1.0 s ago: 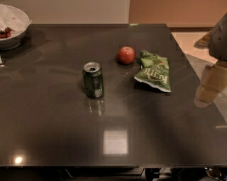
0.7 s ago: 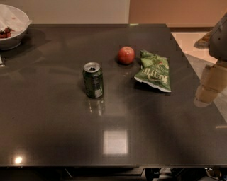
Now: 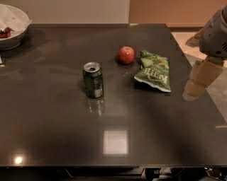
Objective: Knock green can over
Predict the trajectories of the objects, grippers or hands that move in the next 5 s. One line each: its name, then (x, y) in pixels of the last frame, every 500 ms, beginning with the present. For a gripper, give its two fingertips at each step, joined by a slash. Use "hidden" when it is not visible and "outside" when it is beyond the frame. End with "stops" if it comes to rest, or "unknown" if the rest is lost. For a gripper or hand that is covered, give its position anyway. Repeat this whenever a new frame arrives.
green soda can: (93, 80) (93, 80) (93, 80) (93, 80) (93, 80) (93, 80) (93, 80) (93, 80) (93, 80) (106, 78) (114, 74)
robot gripper: (188, 98)/(187, 43) (165, 96)/(168, 46) (144, 92)/(151, 47) (127, 89)/(137, 47) (116, 87)/(127, 48) (105, 86)/(117, 49) (97, 85)/(107, 53) (90, 85)/(98, 60) (83, 84)/(89, 67) (96, 82)/(100, 64) (105, 82)/(106, 62)

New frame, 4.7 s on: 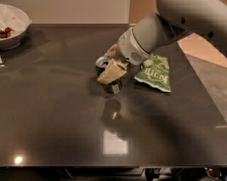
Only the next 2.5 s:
green soda can: (109, 75) (117, 74) (120, 77) (120, 82) (119, 86) (119, 89)
robot gripper: (99, 80)/(103, 62) (109, 83)/(108, 63) (114, 88)/(110, 66) (115, 94)/(110, 72) (115, 99)/(109, 77) (115, 103)/(109, 81)

